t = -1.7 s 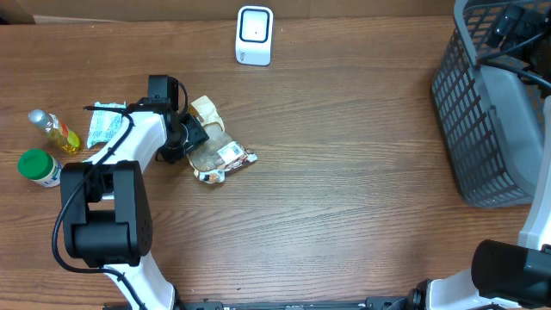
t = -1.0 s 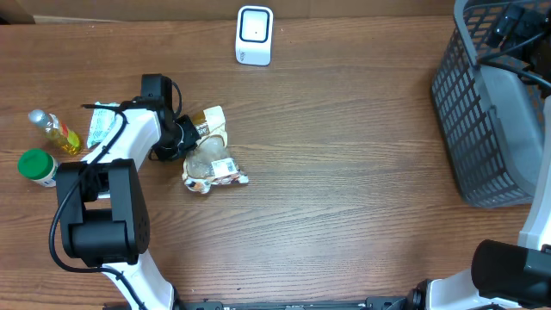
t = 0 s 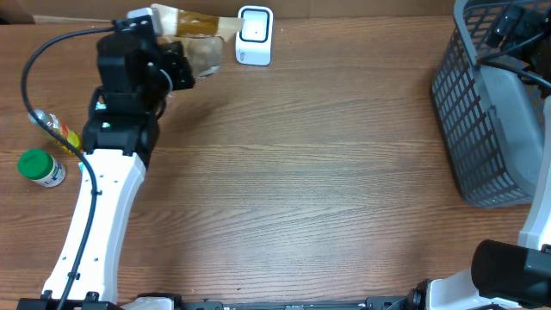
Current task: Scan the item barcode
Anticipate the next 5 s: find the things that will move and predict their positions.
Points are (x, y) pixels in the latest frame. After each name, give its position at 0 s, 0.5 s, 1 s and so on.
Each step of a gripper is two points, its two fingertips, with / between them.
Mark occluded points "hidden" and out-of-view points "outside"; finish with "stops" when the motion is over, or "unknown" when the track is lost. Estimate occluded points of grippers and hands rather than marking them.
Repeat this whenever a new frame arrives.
tan and clear snack pouch: (189, 47) (208, 91) (227, 135) (244, 170) (252, 173) (258, 175) (247, 174) (234, 170) (220, 166) stops
robot's left gripper: (183, 47)/(183, 47) (204, 73)/(204, 73) (211, 148)/(211, 148) (208, 167)/(231, 156) (219, 164)/(245, 159) (236, 167)/(255, 165) (230, 165)/(232, 164) (200, 151)/(207, 147) (181, 188)/(195, 182) (211, 186)/(227, 179) (217, 168)/(217, 168)

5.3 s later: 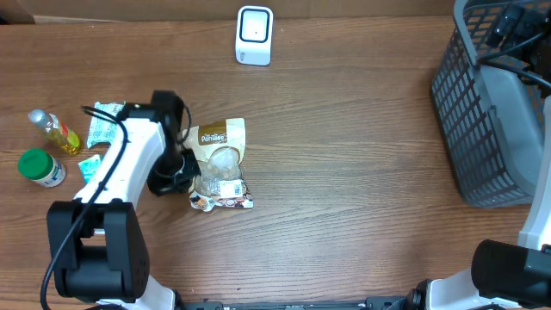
tan and clear snack pouch: (218, 165) (222, 164) (226, 162) (226, 162) (226, 162) (227, 162) (227, 163) (228, 166) (228, 169) (229, 174) (229, 177)
robot's left gripper: (183, 193)/(183, 193) (211, 207)/(211, 207) (201, 189)/(214, 183) (203, 172)/(222, 157) (203, 182)/(228, 163) (206, 184)/(227, 164) (208, 183)/(224, 169) (212, 181)/(222, 172) (211, 187)/(224, 175) (210, 194)/(223, 183) (209, 195)/(225, 182)

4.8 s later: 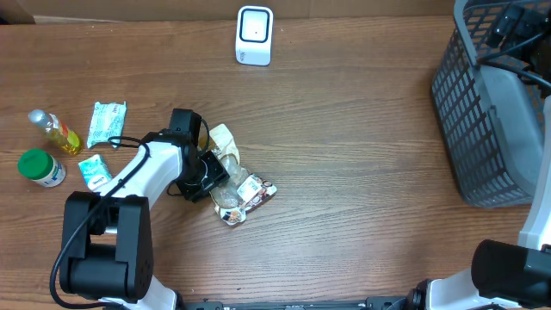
tan and clear snack pouch: (230, 177) (229, 178) (228, 178) (226, 160) (222, 82) (234, 19) (231, 7) (242, 7) (250, 9) (240, 5) (214, 16)
robot's left gripper: (209, 195)/(225, 182) (209, 194)/(223, 183) (213, 189)/(219, 186) (214, 178)/(218, 177) (194, 74)/(198, 73) outside outside outside outside outside (205, 5)/(208, 4)

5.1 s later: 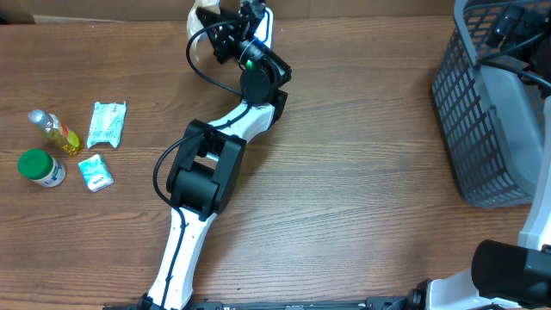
tan and clear snack pouch: (209, 19) (206, 39) (194, 46) (170, 99) (160, 121) (160, 121) (170, 123) (170, 132) (125, 145) (111, 153) (111, 157)
robot's left gripper: (200, 13)/(203, 12) (205, 34)/(206, 34) (197, 35)/(199, 36) (157, 107)/(160, 106) (156, 130)/(158, 128) (157, 130)/(159, 128) (163, 129)/(165, 129) (162, 148)/(164, 148) (122, 157)/(124, 155) (107, 173)/(131, 153) (102, 177)/(134, 150)

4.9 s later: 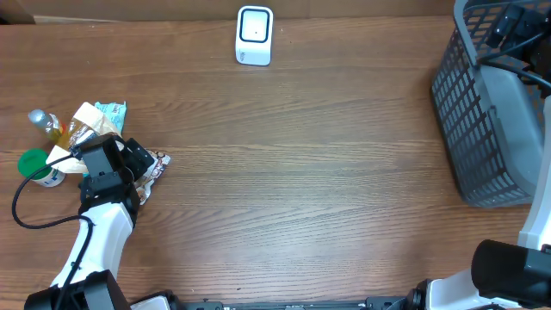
tan and clear snack pouch: (108, 155) (121, 165) (129, 176) (132, 180) stops
robot's left gripper: (102, 177)/(134, 149) (118, 181)/(149, 154) (91, 157)/(128, 128) (88, 153)/(125, 123) stops
robot's right gripper: (504, 25)/outside (504, 25)/outside (504, 25)/outside (504, 25)/outside (504, 25)/outside (504, 25)/outside (504, 25)/outside (503, 25)/outside (462, 14)/(521, 28) (473, 10)/(538, 24) (518, 20)/outside

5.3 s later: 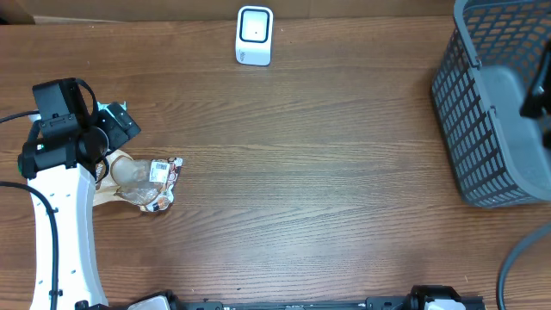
robot's right gripper: outside (521, 83)/outside (504, 154)/outside (510, 177)/outside (476, 177)/(547, 188) (415, 162)/(469, 158) (400, 161)/(453, 142) (404, 173)/(450, 158) (394, 169)/(434, 165) (388, 174)/(427, 172) (388, 174)/(427, 172)

